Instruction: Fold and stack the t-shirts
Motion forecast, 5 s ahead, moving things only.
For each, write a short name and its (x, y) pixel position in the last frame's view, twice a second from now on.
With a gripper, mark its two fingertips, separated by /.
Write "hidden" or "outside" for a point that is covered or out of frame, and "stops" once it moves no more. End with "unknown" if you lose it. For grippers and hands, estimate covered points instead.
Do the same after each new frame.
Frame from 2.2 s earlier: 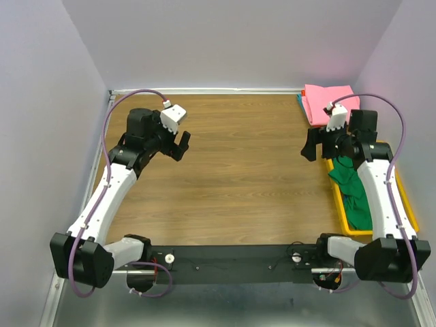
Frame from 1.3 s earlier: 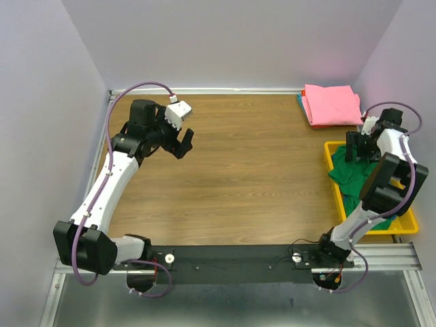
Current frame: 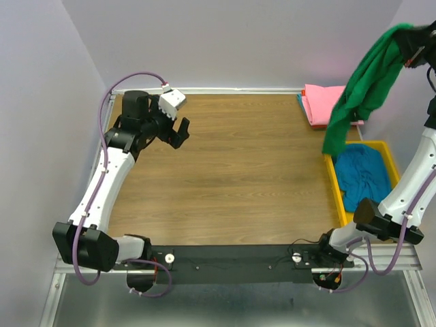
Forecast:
green t-shirt: (364, 85) (302, 75) (219, 163) (219, 163) (219, 163) (216, 164) (213, 166) stops
robot's left gripper: (170, 119)/(188, 134) (154, 105)/(174, 116) (156, 116)/(174, 132) (187, 169)/(194, 186) (178, 181)/(184, 197) (176, 186)/(177, 189) (157, 176)/(157, 176) (154, 182)/(158, 192) (147, 188)/(150, 197) (144, 179)/(147, 188) (141, 187)/(141, 187)
robot's right gripper: (396, 29)/(396, 29) (315, 8)/(315, 8) (238, 123)/(251, 114) (260, 160)/(270, 151) (261, 160)/(269, 150) (265, 150)/(265, 150) (278, 144)/(278, 144) stops

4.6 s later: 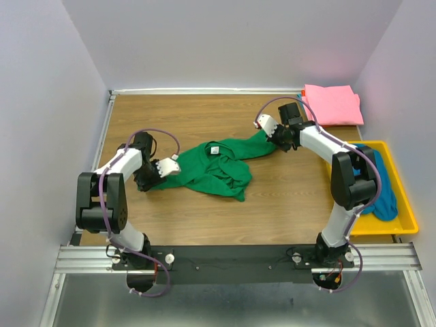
green t-shirt: (211, 167) (213, 168) (219, 147) (224, 130) (228, 114) (241, 131) (233, 173) (217, 177) (214, 174) stops
robot's left gripper: (144, 182)/(146, 191) (140, 184)/(140, 184) (129, 134)/(129, 134) (93, 98)/(93, 98) (79, 65)/(79, 65) (57, 113)/(57, 113) (90, 108)/(90, 108) (109, 127)/(123, 131) (124, 128)/(137, 136) (174, 147)/(179, 154) (178, 146)/(182, 152)
robot's right gripper: (280, 146)/(280, 146) (283, 142)/(283, 142) (299, 107)/(299, 107) (347, 63)/(347, 63) (362, 36)/(362, 36) outside (330, 62)/(330, 62) (255, 96)/(269, 83) (275, 117)/(291, 104) (282, 173)/(286, 170) (284, 182)/(288, 179)

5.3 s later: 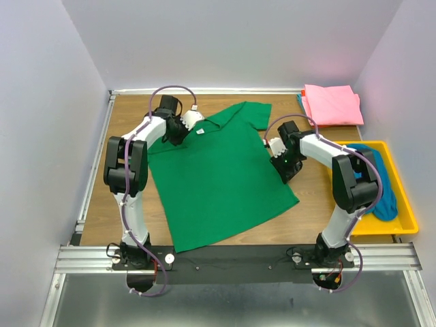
green t-shirt: (214, 174) (214, 174) (214, 174) (215, 174) (215, 170) (218, 169) (219, 167) (219, 163) (218, 159) (218, 157) (222, 158)
robot's left gripper: (180, 141)/(181, 143) (180, 138)/(185, 144) (184, 141)/(187, 145) (181, 129)/(181, 129) (153, 111)/(158, 115) (158, 106)/(164, 111) (171, 121)/(175, 124) (154, 121)/(158, 123) (144, 120)/(151, 125) (204, 177)/(205, 184) (234, 210)/(233, 214)
robot's right gripper: (284, 182)/(288, 179) (285, 180)/(290, 177) (283, 186)/(287, 183) (287, 193)/(290, 190) (291, 190)/(294, 187) (295, 185)/(298, 181) (299, 180)/(301, 176) (300, 164)/(302, 160) (288, 145)/(295, 137) (288, 160)/(293, 156) (287, 148)/(293, 144)

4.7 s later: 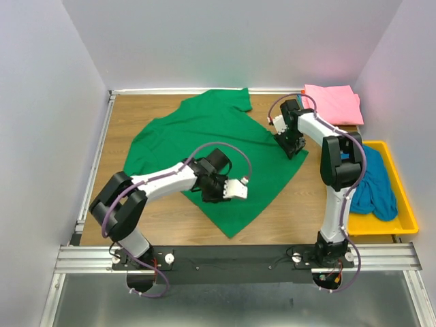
green t-shirt: (217, 157) (225, 159) (230, 160) (229, 160) (219, 159) (216, 156) (220, 154) (219, 153) (218, 152) (217, 153) (216, 155)
robot's left gripper: (217, 197)/(216, 202) (257, 213)/(256, 217) (241, 151)/(242, 157) (179, 139)/(181, 141) (158, 150)/(158, 151) (146, 151)/(149, 152) (171, 113)/(174, 114) (167, 117)/(170, 118) (159, 116)/(164, 118) (157, 114)/(162, 116) (151, 107)/(160, 115)
robot's right gripper: (289, 158)/(294, 154) (285, 136)/(290, 133) (283, 126)/(292, 119) (289, 147)/(299, 140) (288, 165)/(295, 160) (286, 152)/(293, 147) (286, 142)/(294, 135) (288, 151)/(302, 141) (292, 175)/(298, 170) (291, 178)/(298, 173) (292, 171)/(304, 162)

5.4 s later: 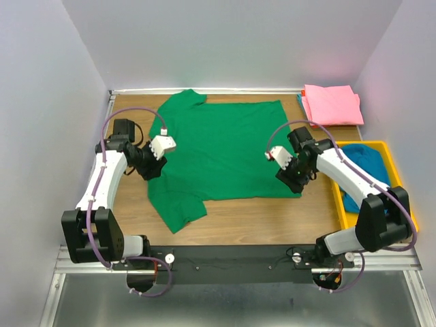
green t-shirt: (216, 155) (216, 155) (216, 155) (216, 155) (218, 154) (219, 153) (221, 151) (222, 147) (223, 144) stops
robot's left gripper: (155, 164)/(160, 174) (155, 175)/(159, 184) (151, 190)/(155, 199) (155, 194)/(156, 202) (156, 198)/(157, 206) (154, 198)/(154, 198) (149, 191)/(149, 191) (150, 173)/(150, 173) (155, 157)/(155, 157) (158, 159)/(158, 159) (150, 151)/(151, 154)
robot's right gripper: (294, 191)/(300, 181) (293, 196)/(296, 189) (296, 197)/(297, 195) (298, 194)/(298, 194) (298, 194)/(298, 194) (298, 193)/(298, 193) (304, 192)/(304, 192) (305, 181)/(305, 181) (304, 176)/(304, 176) (302, 175)/(302, 175) (304, 167)/(310, 160)

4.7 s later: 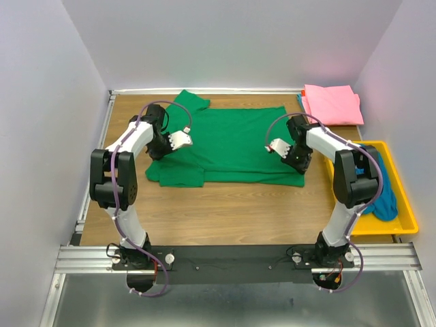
robot's left gripper: (159, 159)/(159, 159) (142, 159)/(145, 163) (151, 149)/(154, 153) (161, 150)/(164, 156) (166, 153)/(168, 158) (166, 157)/(167, 161) (163, 158)/(163, 158) (155, 158)/(155, 158) (155, 152)/(155, 152) (152, 148)/(155, 153) (145, 173)/(150, 178)
robot's right gripper: (301, 173)/(301, 173) (307, 165)/(314, 160) (301, 167)/(307, 163) (294, 166)/(300, 160) (293, 169)/(298, 163) (293, 173)/(297, 168) (297, 170)/(297, 170) (296, 162)/(296, 162) (295, 158)/(295, 158) (294, 162)/(300, 154) (295, 174)/(304, 171)

